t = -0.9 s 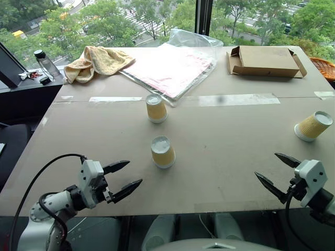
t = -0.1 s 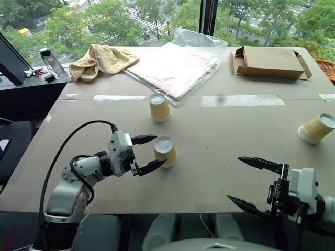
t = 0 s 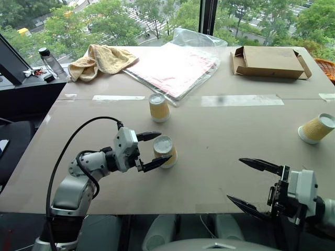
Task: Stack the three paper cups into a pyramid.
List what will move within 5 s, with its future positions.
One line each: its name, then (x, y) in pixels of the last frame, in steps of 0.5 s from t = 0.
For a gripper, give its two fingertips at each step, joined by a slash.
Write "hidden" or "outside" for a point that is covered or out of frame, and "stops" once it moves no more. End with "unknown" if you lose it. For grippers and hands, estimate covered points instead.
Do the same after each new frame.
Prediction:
yellow paper cup: (164, 152) (164, 151) (200, 129) (230, 122) (232, 127) (232, 127) (232, 127) (232, 127) (232, 127) (233, 128) (236, 128)
yellow paper cup: (159, 108) (159, 108) (159, 108) (159, 108) (159, 108) (161, 108) (171, 111) (181, 113) (198, 123) (208, 129) (213, 130)
left gripper: (162, 133)/(172, 155) (165, 137)/(173, 156) (202, 120)/(209, 133) (232, 112)/(241, 125) (219, 104)/(231, 121) (162, 79)/(177, 89) (171, 90)/(183, 99) (181, 101)/(190, 109) (198, 112)/(206, 123) (209, 118)/(217, 130) (213, 117)/(222, 137)
right gripper: (239, 159)/(227, 195) (243, 162)/(228, 194) (273, 158)/(247, 177) (282, 161)/(252, 174) (278, 160)/(249, 175) (262, 149)/(238, 169) (271, 143)/(249, 167) (279, 138)/(259, 164) (288, 141)/(267, 168) (293, 146)/(270, 171) (295, 145)/(271, 170)

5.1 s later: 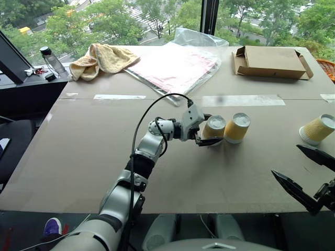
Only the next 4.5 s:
yellow paper cup: (316, 129) (316, 129) (315, 128) (314, 127) (314, 126) (278, 117) (230, 107) (231, 109) (231, 111) (229, 110)
left gripper: (214, 116)/(224, 139) (195, 117)/(202, 137) (205, 128)/(207, 154) (205, 127)/(210, 154) (203, 127)/(208, 153) (189, 127)/(195, 152) (171, 128)/(178, 150) (167, 129)/(175, 151) (169, 126)/(176, 147) (158, 136)/(167, 153)
right gripper: (296, 145)/(271, 169) (318, 136)/(285, 153) (334, 128)/(314, 131) (334, 119)/(309, 125) (326, 115)/(307, 121) (283, 103)/(268, 113) (228, 88)/(218, 104) (229, 90)/(219, 107) (239, 89)/(222, 113) (285, 143)/(265, 165)

